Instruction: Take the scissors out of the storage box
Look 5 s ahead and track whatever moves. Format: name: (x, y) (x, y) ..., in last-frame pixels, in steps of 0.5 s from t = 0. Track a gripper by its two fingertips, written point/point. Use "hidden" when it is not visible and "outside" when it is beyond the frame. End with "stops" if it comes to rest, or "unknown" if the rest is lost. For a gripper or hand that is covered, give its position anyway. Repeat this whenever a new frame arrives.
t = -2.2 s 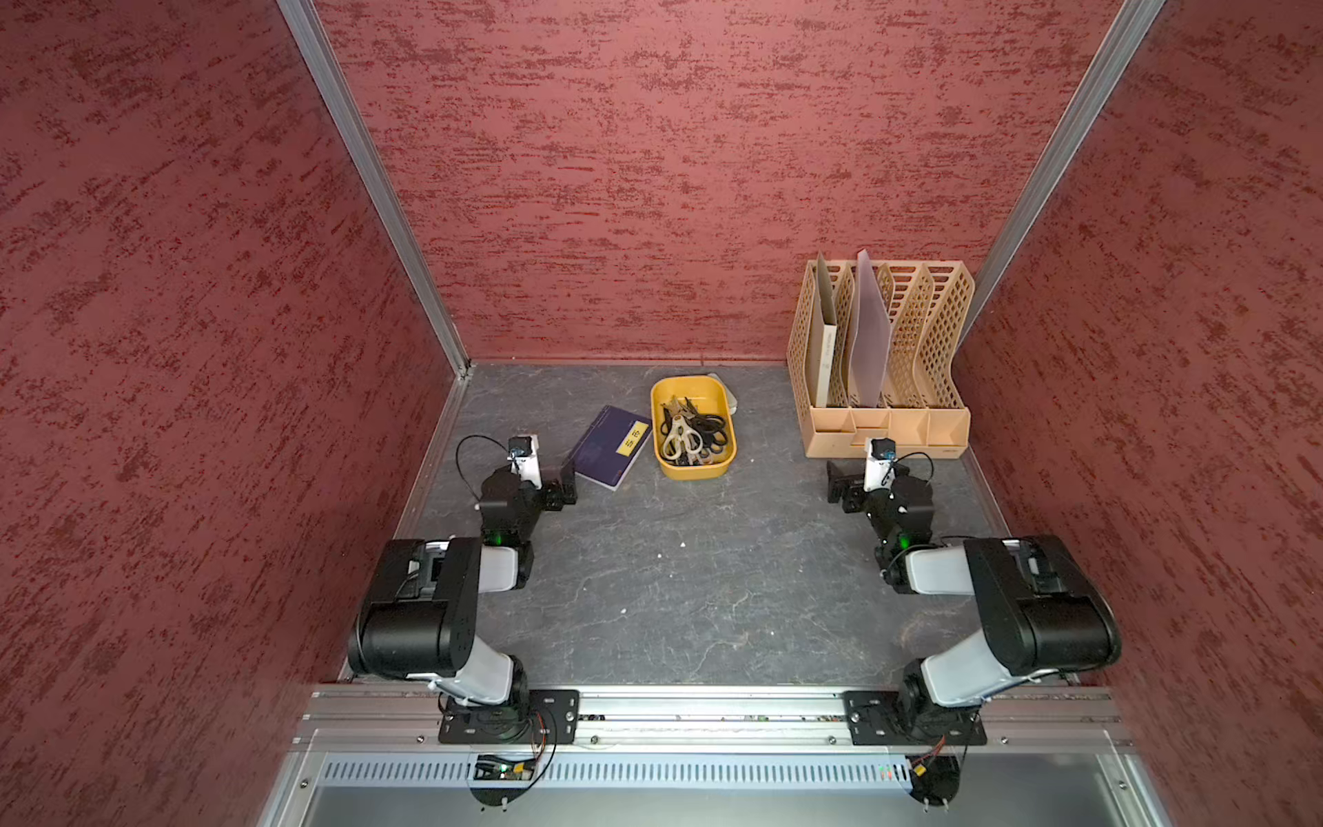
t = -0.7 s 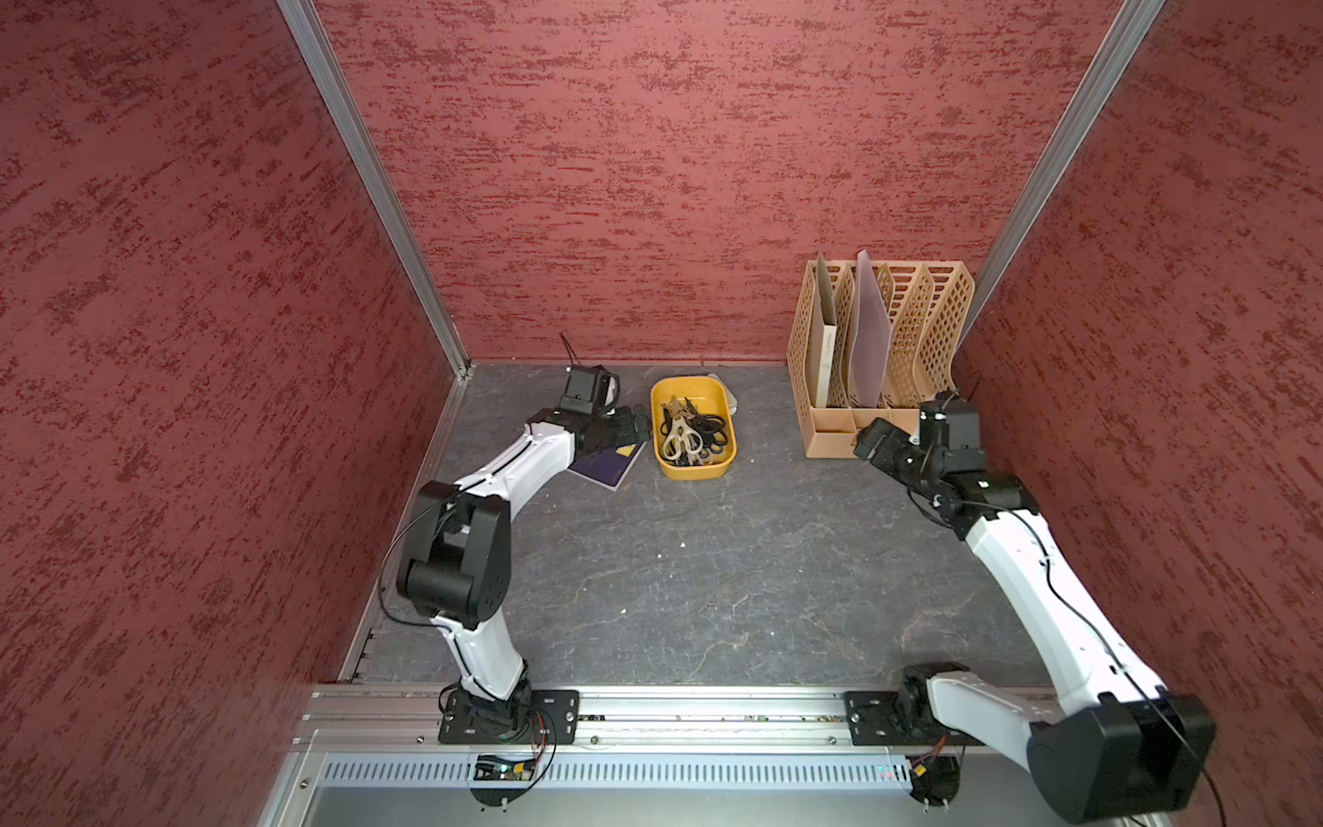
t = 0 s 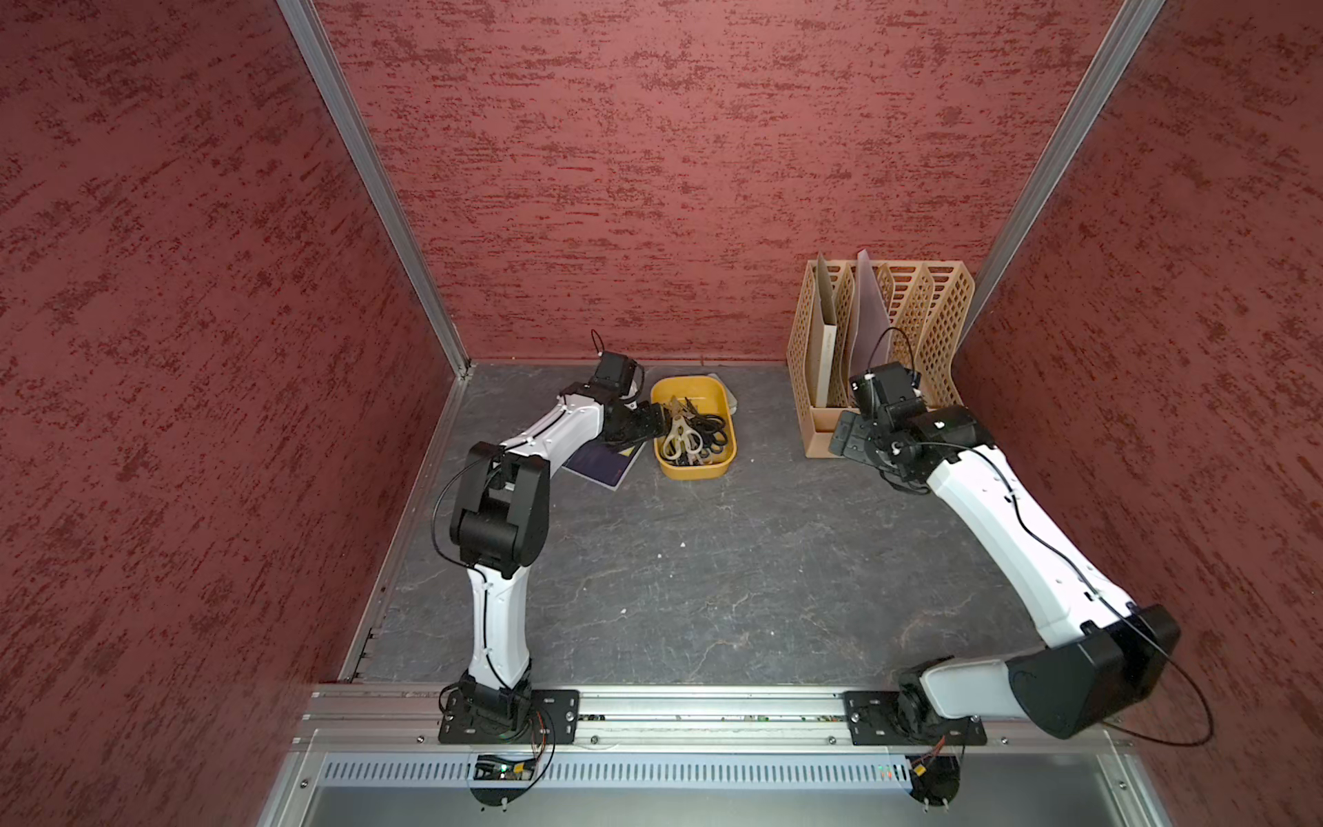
yellow storage box: (692, 426) (692, 426) (685, 437) (657, 484) (668, 546) stops
cream-handled scissors: (680, 432) (680, 433) (673, 444) (645, 494) (653, 556) (651, 558) (649, 560) (649, 560) (649, 560) (649, 559) (719, 536)
black-handled steel scissors: (703, 422) (703, 422) (696, 432) (670, 477) (680, 535) hidden hidden hidden hidden hidden hidden
all-black scissors: (703, 430) (703, 430) (696, 441) (670, 488) (680, 548) hidden hidden hidden hidden hidden hidden
black and yellow scissors: (672, 430) (672, 430) (664, 441) (636, 490) (645, 552) stops
pink scissors: (688, 434) (688, 435) (680, 445) (651, 494) (661, 558) stops
blue-handled scissors: (692, 436) (692, 437) (685, 447) (657, 497) (666, 560) hidden hidden hidden hidden hidden hidden
robot's left gripper: (636, 441)/(667, 429) (649, 435)/(660, 431) (650, 440)/(653, 439) (616, 503)/(620, 502) (623, 553)/(626, 552) (601, 549)/(632, 539) (557, 538)/(581, 516) stops
robot's right gripper: (844, 438)/(902, 456) (794, 450)/(848, 461) (768, 452)/(822, 458) (749, 457)/(793, 460) (742, 485)/(780, 485) (705, 532)/(729, 530) (653, 579)/(675, 577) (662, 570)/(678, 568) (668, 573)/(676, 572) (670, 572)/(673, 571) (719, 538)/(722, 537)

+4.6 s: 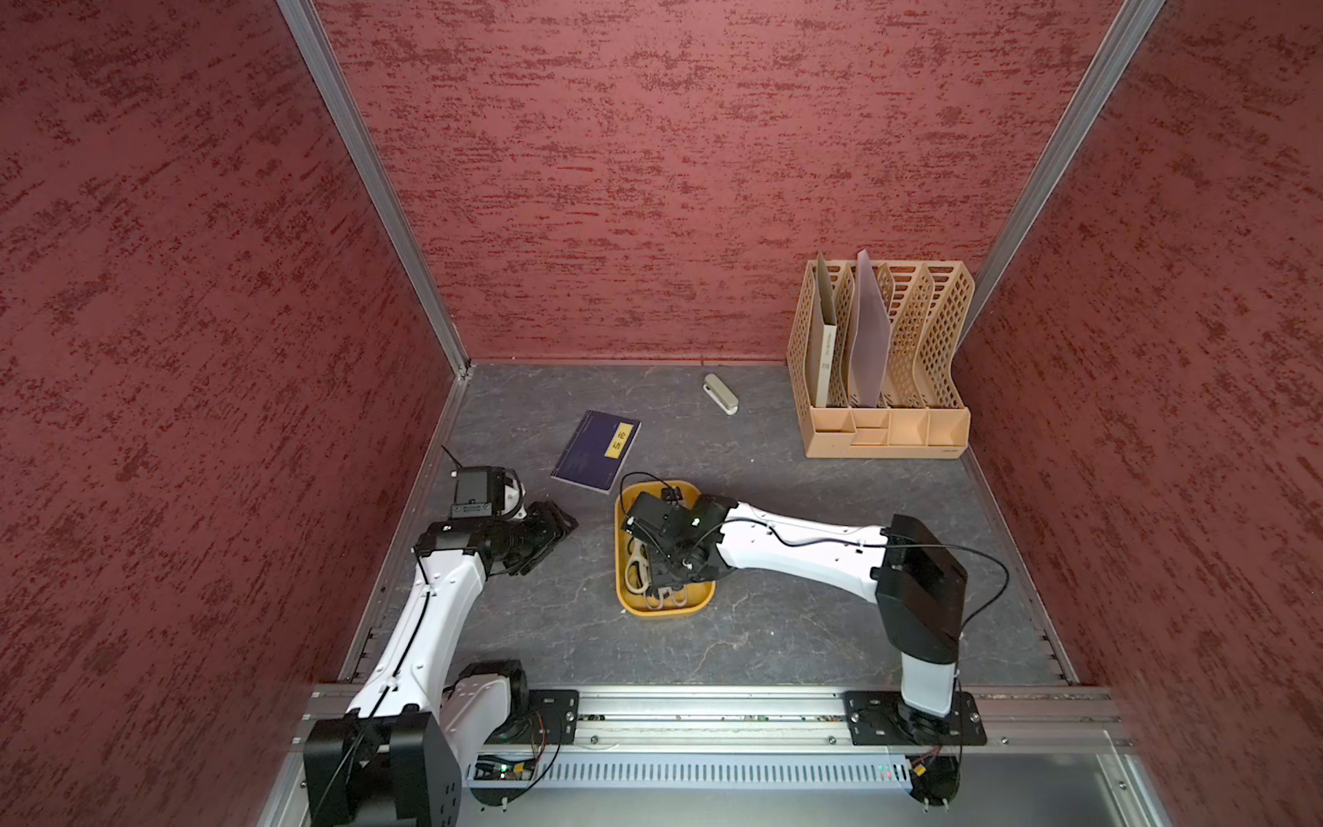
cream-handled scissors: (649, 558) (736, 530) (759, 514) (743, 508) (734, 504) stops
robot's left gripper: (552, 546)/(576, 524) (569, 548)/(592, 526) (583, 539)/(608, 520) (575, 540)/(601, 520) (571, 540)/(597, 520) (565, 544)/(592, 524) stops
robot's right gripper: (671, 570)/(674, 570) (748, 535)/(751, 534) (789, 525)/(792, 525) (764, 519)/(767, 519) (760, 528)/(762, 528) (750, 521)/(763, 520) (706, 510)/(719, 509) (663, 548)/(675, 542) (666, 557)/(679, 550) stops

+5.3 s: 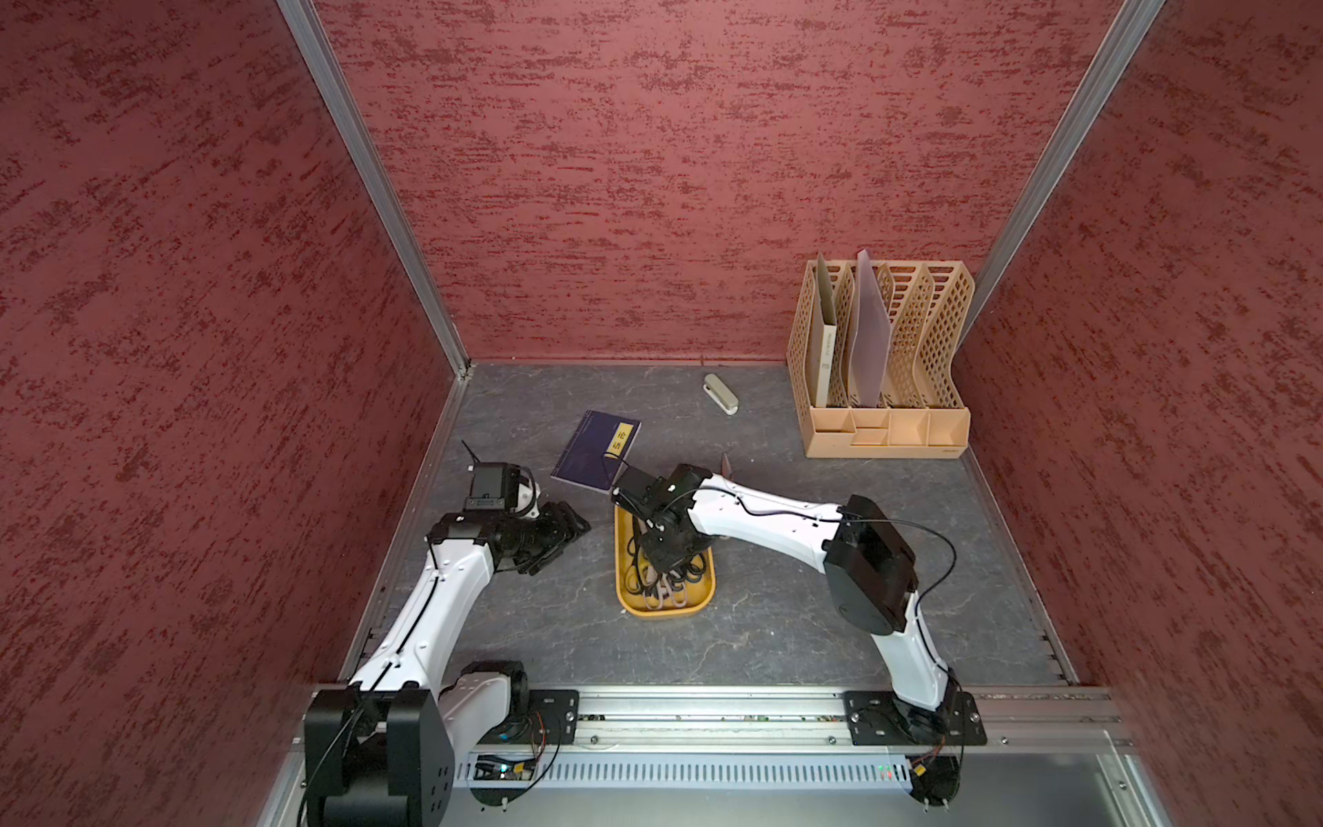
robot's right gripper: (669, 560)/(676, 555) (672, 557)/(675, 555) (672, 546)/(675, 544) (722, 518)/(726, 517) (766, 514)/(769, 513) (762, 519)/(765, 518) (762, 523)/(771, 520) (717, 529)/(730, 527) (671, 566)/(693, 563) (666, 561)/(684, 560) (665, 562)/(682, 561)

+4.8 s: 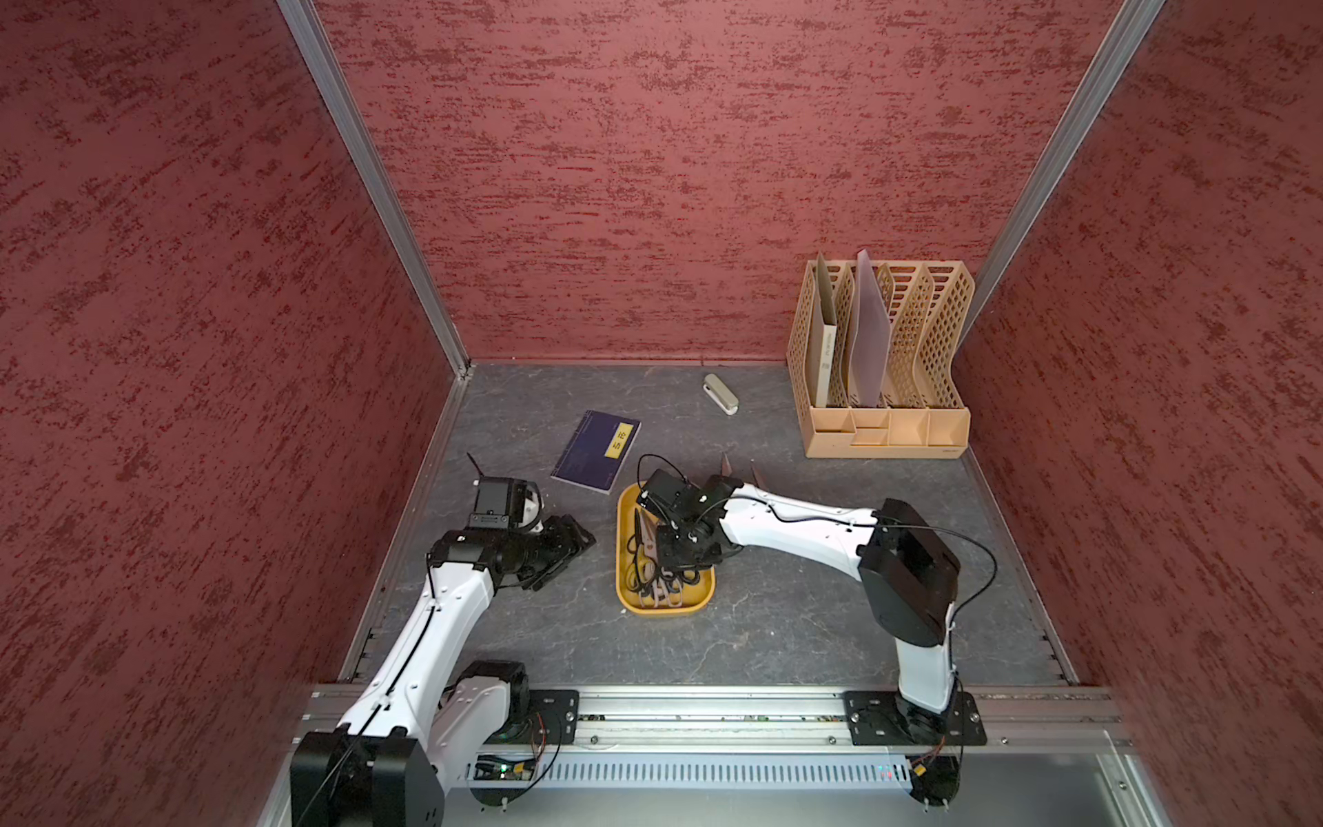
all-black scissors: (678, 548) (678, 548) (678, 548) (683, 534) (761, 510) (812, 503) stops
robot's right gripper: (668, 563)/(685, 562) (667, 566)/(683, 565) (670, 566)/(681, 566) (668, 547)/(679, 546) (746, 520)/(757, 516) (811, 518)/(821, 515) (819, 527)/(829, 524) (815, 524)/(831, 520) (762, 507)/(779, 509) (668, 564)/(687, 563) (643, 566)/(661, 564)

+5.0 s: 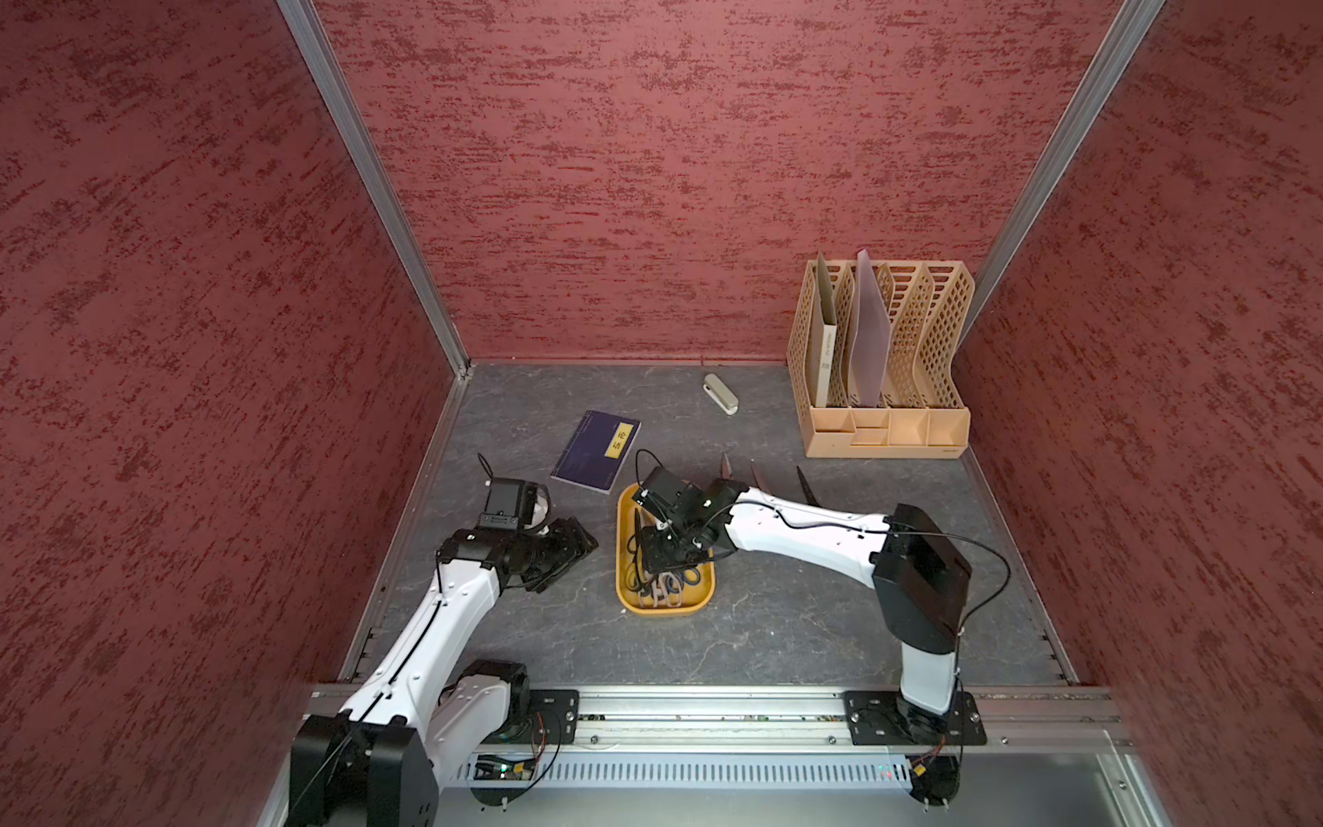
black and yellow scissors: (643, 554) (643, 554) (643, 554) (644, 551) (677, 537) (766, 510) (828, 502) (853, 505) (865, 505) stops
robot's right gripper: (643, 566)/(660, 564) (647, 573)/(660, 571) (646, 573)/(659, 571) (653, 574)/(658, 572) (665, 558)/(670, 556) (774, 521)/(779, 521) (854, 518)/(859, 518) (866, 523)/(871, 523) (878, 518)/(883, 519) (889, 511)/(902, 512) (859, 490)/(879, 493)

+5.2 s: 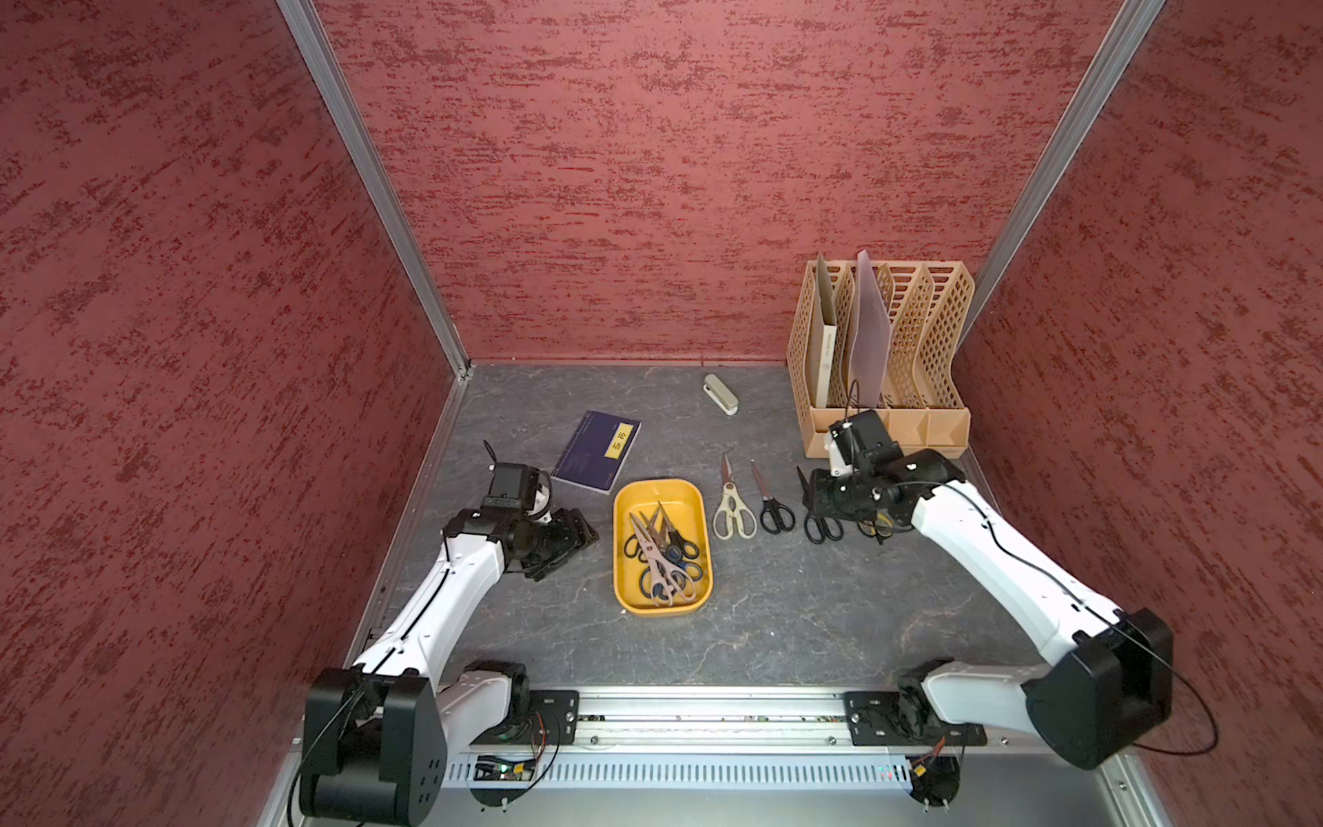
pink scissors: (657, 560) (657, 560) (657, 560) (657, 560) (657, 560) (658, 560) (660, 559) (668, 545) (701, 491) (745, 428) (759, 409)
robot's right gripper: (802, 501)/(822, 504) (687, 569)/(705, 561) (675, 578)/(693, 565) (678, 578)/(692, 567) (683, 574)/(685, 572) (681, 580)/(691, 573) (684, 578)/(687, 576) (690, 562)/(692, 560) (729, 510)/(732, 509) (765, 439)/(768, 438) (779, 430)/(781, 430)

